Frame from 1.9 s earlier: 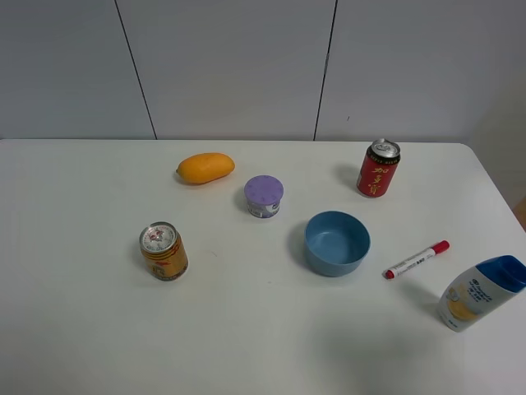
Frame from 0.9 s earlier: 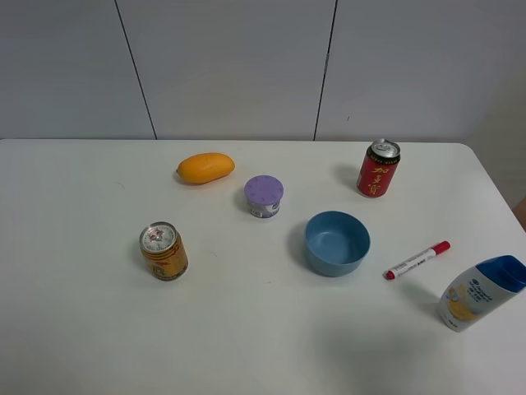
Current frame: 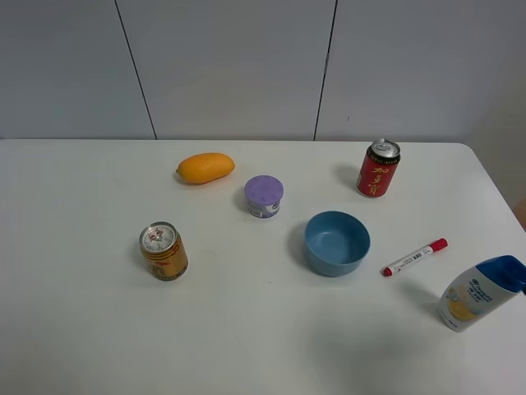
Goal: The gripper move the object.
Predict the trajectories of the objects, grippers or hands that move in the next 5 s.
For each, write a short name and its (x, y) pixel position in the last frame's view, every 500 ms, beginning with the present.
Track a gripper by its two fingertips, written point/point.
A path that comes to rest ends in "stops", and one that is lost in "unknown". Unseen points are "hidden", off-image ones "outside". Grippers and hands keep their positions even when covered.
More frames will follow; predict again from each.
black robot gripper: outside outside (487, 118)/(490, 104) (461, 134)/(467, 116) (430, 153)/(439, 131) (422, 170)/(421, 151) (398, 191)/(395, 170) (383, 198)/(381, 173) (376, 204)/(374, 178) (372, 200)/(371, 174) (363, 184)/(362, 161)

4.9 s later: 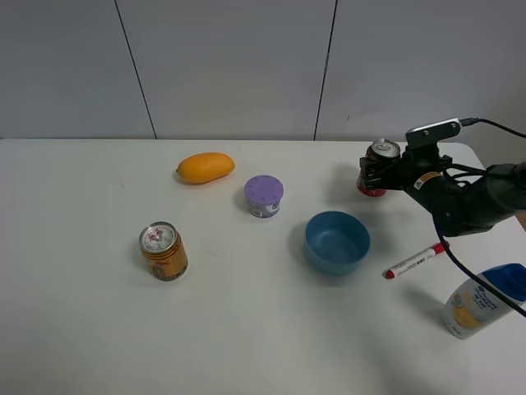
red drink can: (378, 168) (380, 168) (381, 157) (357, 139) (270, 146) (229, 195) (219, 225) (218, 231) stops
black robot gripper: (364, 184)/(362, 160) (360, 184)/(362, 162) (358, 173)/(361, 153) (336, 159)/(334, 136) (253, 173)/(246, 146) (222, 230)/(208, 200) (217, 260)/(201, 232) (216, 266)/(199, 239) (214, 262)/(190, 236) (215, 261)/(184, 235) (222, 194)/(188, 157)

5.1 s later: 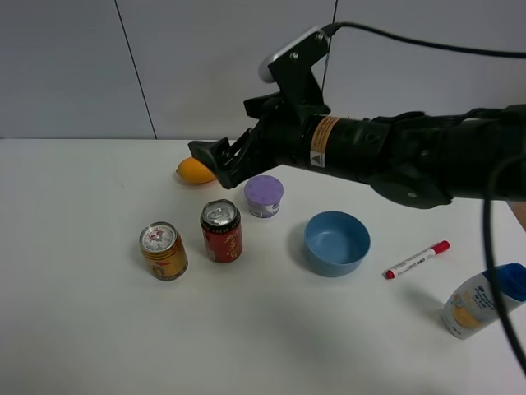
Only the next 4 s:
black robot gripper: (224, 183)/(189, 145) (320, 162)/(285, 133) (418, 136)/(398, 117) (513, 105)/(507, 89) outside outside outside outside outside

